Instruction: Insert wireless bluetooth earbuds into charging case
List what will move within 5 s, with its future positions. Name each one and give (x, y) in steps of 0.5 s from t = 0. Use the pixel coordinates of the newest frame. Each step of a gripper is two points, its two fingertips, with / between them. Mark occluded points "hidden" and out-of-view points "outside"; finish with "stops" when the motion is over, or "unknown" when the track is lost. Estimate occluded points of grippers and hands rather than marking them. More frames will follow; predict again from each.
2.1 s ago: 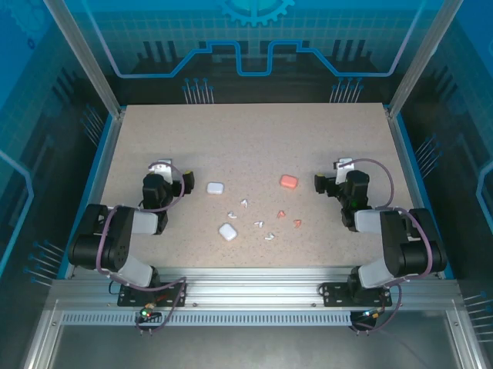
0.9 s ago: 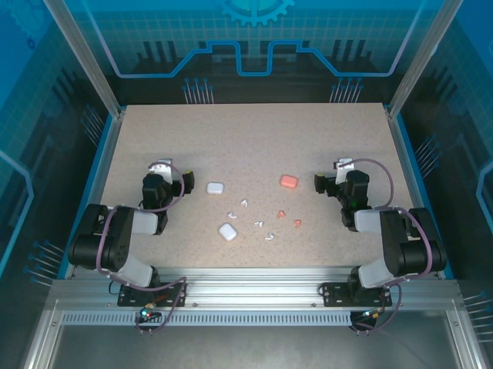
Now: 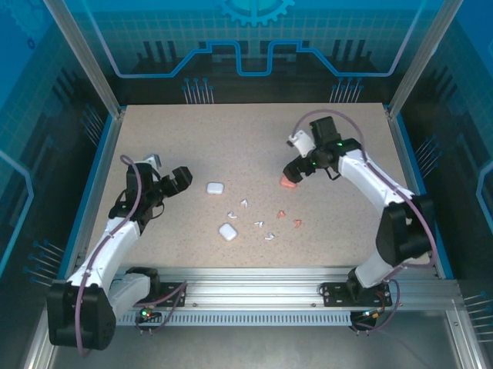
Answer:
pink charging case: (289, 181) hidden hidden hidden hidden hidden (277, 176) (269, 177) (266, 178) (264, 179) (260, 177)
robot's left gripper: (163, 184)/(186, 174) (162, 187)/(185, 177) (161, 186)/(185, 177) (161, 185)/(184, 175) (161, 186)/(185, 176) (185, 182)/(202, 173) (229, 185)/(238, 178) (254, 183)/(261, 177) (260, 185)/(267, 180) stops
robot's right gripper: (288, 172)/(308, 156) (285, 187)/(296, 170) (287, 191)/(295, 176) (289, 192)/(295, 178) (288, 190)/(292, 181) (284, 188)/(288, 178) (278, 183)/(282, 173) (269, 186)/(273, 175) (266, 189)/(270, 178) (262, 190)/(266, 178) (262, 195)/(271, 172)

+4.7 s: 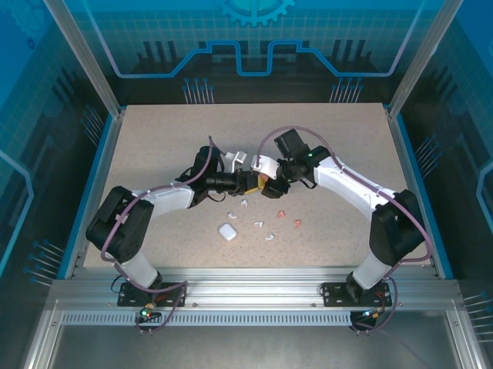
pink charging case: (263, 178) (259, 176) (255, 181) (253, 184) (253, 184) (252, 184) (251, 184) (250, 183) (244, 182) stops
robot's left gripper: (263, 185)/(265, 184) (257, 179)/(259, 180) (251, 183)/(253, 186) (251, 184)/(252, 189) (251, 184)/(252, 189) (251, 184)/(252, 189) (251, 186)/(253, 191) (247, 185)/(249, 190) (242, 183)/(244, 189) stops
robot's right gripper: (263, 191)/(267, 178) (268, 197)/(280, 171) (272, 203)/(286, 178) (259, 195)/(268, 170) (256, 186)/(265, 162) (256, 182)/(265, 161) (256, 175)/(267, 154) (277, 167)/(296, 155) (295, 206)/(318, 208) (293, 221)/(310, 223) (290, 224)/(303, 225)

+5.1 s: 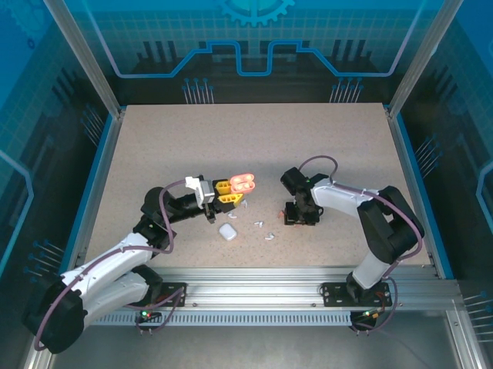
pink charging case: (243, 184) (243, 184) (242, 184) (245, 186) (251, 190) (267, 192) (270, 191) (271, 190) stops
pink earbud: (297, 223) (297, 223) (297, 223) hidden hidden (282, 184) (273, 187) stops
robot's left gripper: (240, 185)/(242, 191) (240, 186)/(242, 192) (239, 187)/(241, 193) (240, 189)/(242, 195) (249, 192)/(250, 197) (264, 194)/(266, 199) (268, 193)/(270, 198) (269, 191)/(271, 196) stops
robot's right gripper: (290, 223)/(302, 225) (292, 223)/(301, 224) (293, 223)/(300, 223) (292, 219)/(298, 219) (291, 199)/(297, 197) (282, 183)/(288, 180) (276, 186)/(281, 181) (276, 185)/(282, 181) (275, 186)/(281, 182) stops

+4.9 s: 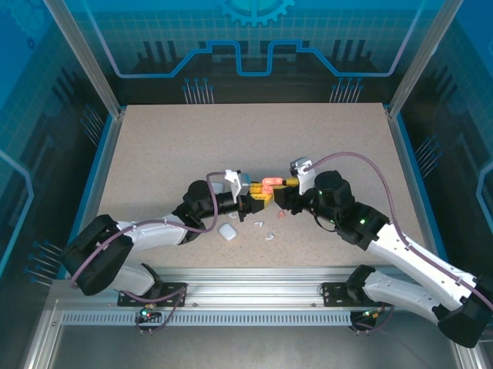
pink charging case: (273, 188) (273, 186) (273, 185) (268, 185) (253, 186) (250, 189) (250, 190) (250, 190) (251, 191) (252, 191) (255, 192)
pink earbud: (271, 188) (270, 188) (269, 188) (263, 189) (250, 191) (245, 193) (246, 194) (246, 194) (247, 194) stops
robot's left gripper: (270, 189)/(272, 194) (271, 187)/(273, 192) (271, 187)/(273, 192) (269, 188)/(271, 192) (251, 189)/(253, 194) (246, 191)/(249, 197) stops
robot's right gripper: (273, 188)/(283, 183) (271, 189)/(283, 183) (268, 186)/(283, 179) (282, 177)/(300, 170) (298, 189)/(313, 191) (288, 210)/(298, 211) (278, 211)/(287, 211) (274, 213)/(282, 212) (277, 217)/(283, 216) stops

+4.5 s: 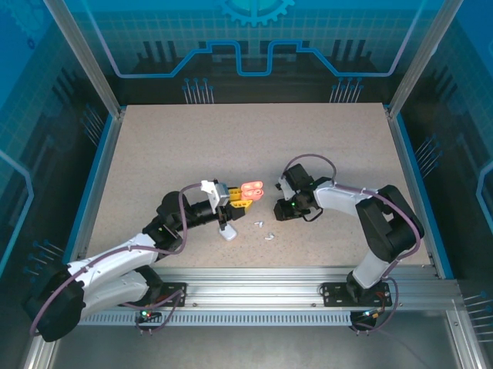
pink charging case: (252, 191) (255, 192) (258, 193) (261, 191) (262, 190) (262, 190) (262, 191) (262, 191) (263, 189) (262, 186) (263, 183)
pink earbud: (248, 194) (251, 195) (254, 195) (257, 194) (257, 193) (257, 192) hidden hidden (259, 190) stops
pink earbud: hidden hidden hidden (279, 191) hidden hidden hidden hidden (267, 189) (266, 188) hidden
robot's left gripper: (249, 194)/(251, 199) (249, 194)/(251, 199) (252, 195)/(255, 199) (259, 194)/(261, 199) (260, 193)/(263, 197) (261, 193)/(263, 198) (261, 193)/(263, 198) (261, 193)/(263, 198) (261, 192)/(263, 197) (260, 190)/(262, 194) (260, 187)/(262, 192)
robot's right gripper: (277, 217)/(283, 216) (277, 216)/(281, 215) (284, 202)/(288, 200) (282, 189)/(287, 185) (265, 187)/(269, 182) (261, 190)/(265, 185) (260, 190)/(264, 185) (259, 193)/(263, 187) (255, 199)/(266, 183) (276, 179)/(299, 158) (268, 179)/(286, 167)

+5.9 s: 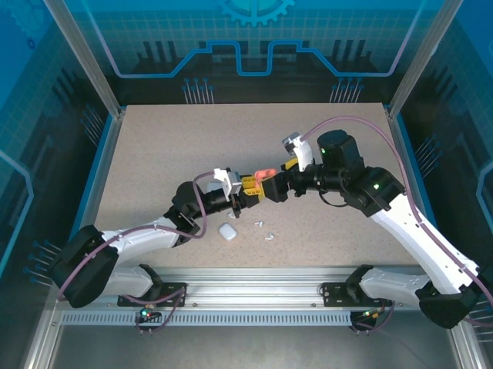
pink charging case: (266, 178) (266, 178) (266, 180) (263, 185) (259, 191) (259, 193) (260, 193) (267, 190) (278, 187) (280, 192) (282, 196)
robot's left gripper: (264, 181)/(266, 186) (264, 180)/(266, 186) (265, 181)/(267, 186) (260, 182)/(262, 188) (255, 191)/(257, 196) (255, 192)/(257, 198) (257, 194)/(259, 199) (252, 184)/(259, 203) (226, 179)/(240, 199) (222, 181)/(237, 200) (223, 182)/(238, 199)
robot's right gripper: (261, 183)/(281, 170) (255, 185)/(270, 174) (259, 185)/(273, 173) (273, 191)/(289, 170) (267, 210)/(268, 184) (262, 202)/(262, 186) (260, 199)/(260, 191) (268, 192)/(270, 186) (277, 193)/(281, 190) (278, 196)/(283, 194) (279, 197)/(288, 195)

